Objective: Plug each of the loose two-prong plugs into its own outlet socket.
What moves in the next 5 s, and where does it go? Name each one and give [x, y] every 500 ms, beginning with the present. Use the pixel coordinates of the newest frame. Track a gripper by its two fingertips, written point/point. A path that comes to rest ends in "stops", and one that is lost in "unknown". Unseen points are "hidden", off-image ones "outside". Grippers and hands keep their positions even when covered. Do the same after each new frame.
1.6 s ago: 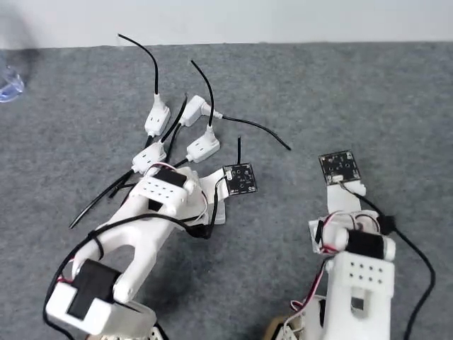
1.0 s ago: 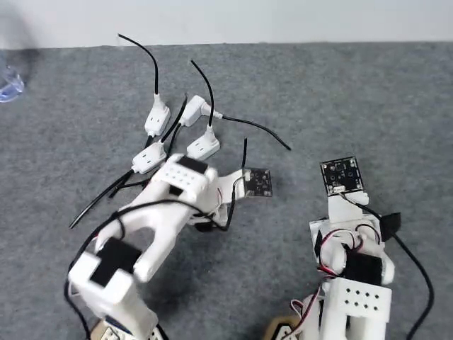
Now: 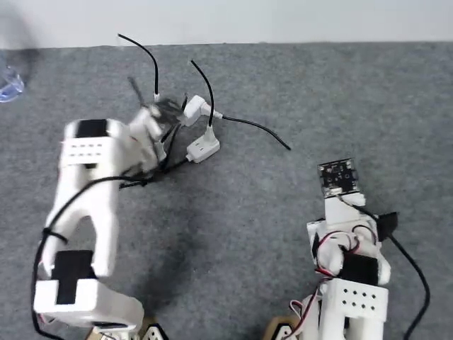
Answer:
white outlet socket with plug and black cords: [147, 160] [138, 155] [129, 151] [125, 149] stops
white outlet socket with plug and black cords: [149, 158] [150, 159] [152, 161] [159, 166] stops
left gripper: [140, 154]/[151, 170] [132, 150]/[144, 166] [124, 146]/[137, 162] [118, 141]/[134, 151] [93, 130]/[117, 132] [91, 157]/[119, 153] [102, 204]/[130, 199] [117, 216]/[137, 212] [121, 227]/[138, 223] [126, 237]/[139, 234] [126, 237]/[139, 234]
right gripper: [326, 220]/[396, 212] [323, 220]/[394, 212] [320, 220]/[392, 211] [319, 220]/[391, 211] [313, 214]/[387, 204] [310, 213]/[385, 203] [310, 217]/[385, 210] [307, 242]/[369, 237] [299, 250]/[359, 238] [292, 258]/[348, 239] [291, 258]/[348, 244]

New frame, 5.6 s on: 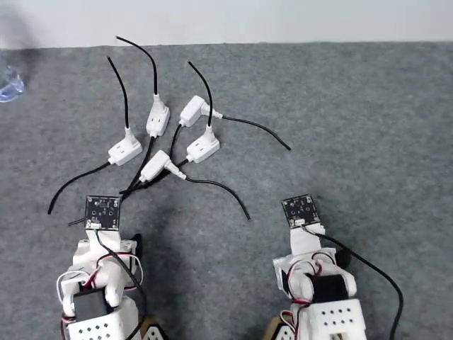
right gripper: [290, 259]/[348, 250] [283, 247]/[350, 239] stops

